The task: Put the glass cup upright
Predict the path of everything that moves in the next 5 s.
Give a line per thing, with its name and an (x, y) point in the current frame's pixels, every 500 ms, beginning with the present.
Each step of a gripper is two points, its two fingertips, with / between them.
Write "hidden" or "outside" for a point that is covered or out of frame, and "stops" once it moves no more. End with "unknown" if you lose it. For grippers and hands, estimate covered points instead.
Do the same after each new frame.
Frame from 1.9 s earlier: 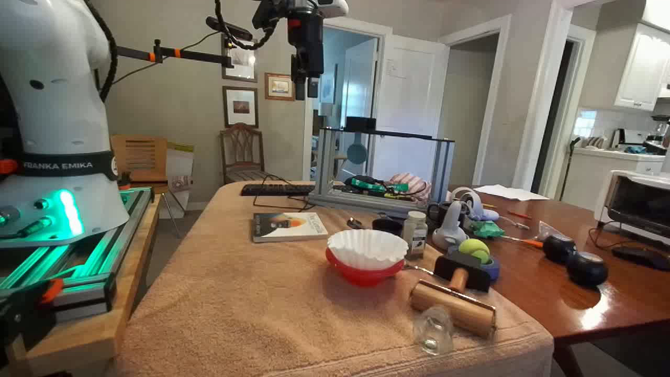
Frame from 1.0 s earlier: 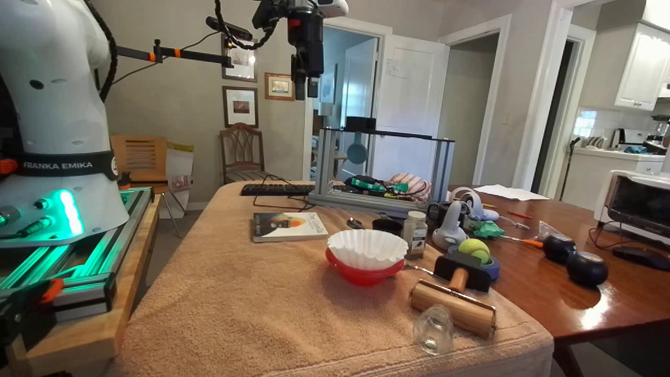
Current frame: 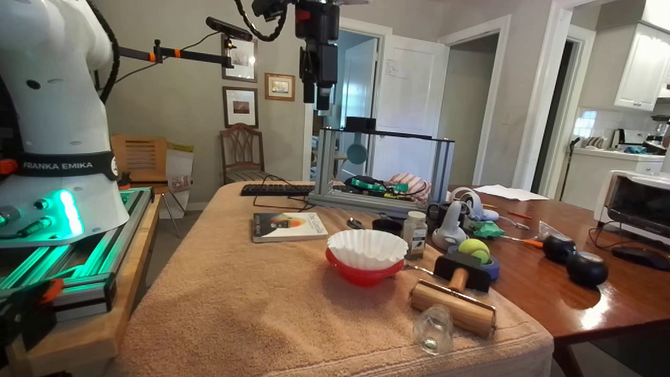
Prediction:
gripper: (322, 110)/(309, 104) (339, 139)/(323, 125) (342, 141)/(326, 127) (357, 158)/(347, 143) (367, 230)/(372, 194) (381, 274)/(391, 218) (388, 278)/(397, 221) (392, 344)/(405, 271) outside/(430, 301) outside/(452, 322) outside/(445, 321)

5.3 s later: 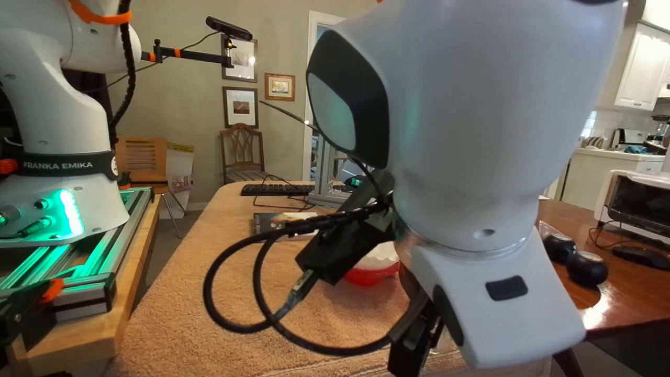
clear glass cup: (433, 330) (433, 330) (433, 330) (433, 330) (433, 330) (433, 330) (437, 324) (448, 303) (460, 282) (467, 254) (469, 225)
gripper: (410, 365)/(438, 301) (411, 337)/(431, 274) (411, 327)/(427, 267) (411, 330)/(427, 270) (419, 339)/(434, 278) (428, 336)/(441, 282) (429, 330)/(440, 288) (434, 312)/(436, 305) (441, 314)/(442, 308) (462, 237)/(461, 232) (463, 218)/(460, 214)

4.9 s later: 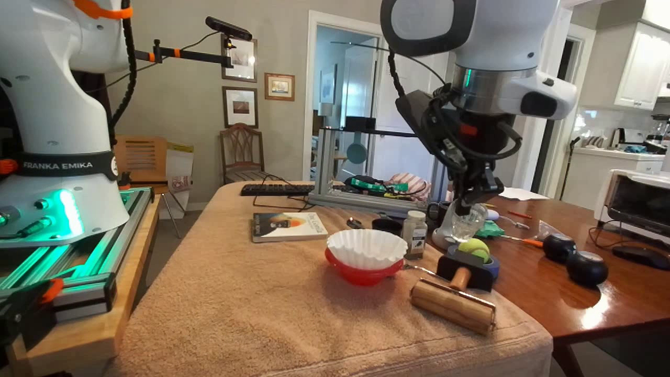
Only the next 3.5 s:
clear glass cup: (465, 222) (482, 225) (501, 222) (515, 229) (517, 246) (521, 256) (520, 263) (516, 270)
gripper: (460, 216)/(458, 213) (467, 222)/(464, 219) (495, 214)/(491, 212) (508, 224)/(503, 222) (507, 246)/(502, 245) (512, 251)/(507, 250) (514, 265)/(509, 264) (514, 270)/(504, 268)

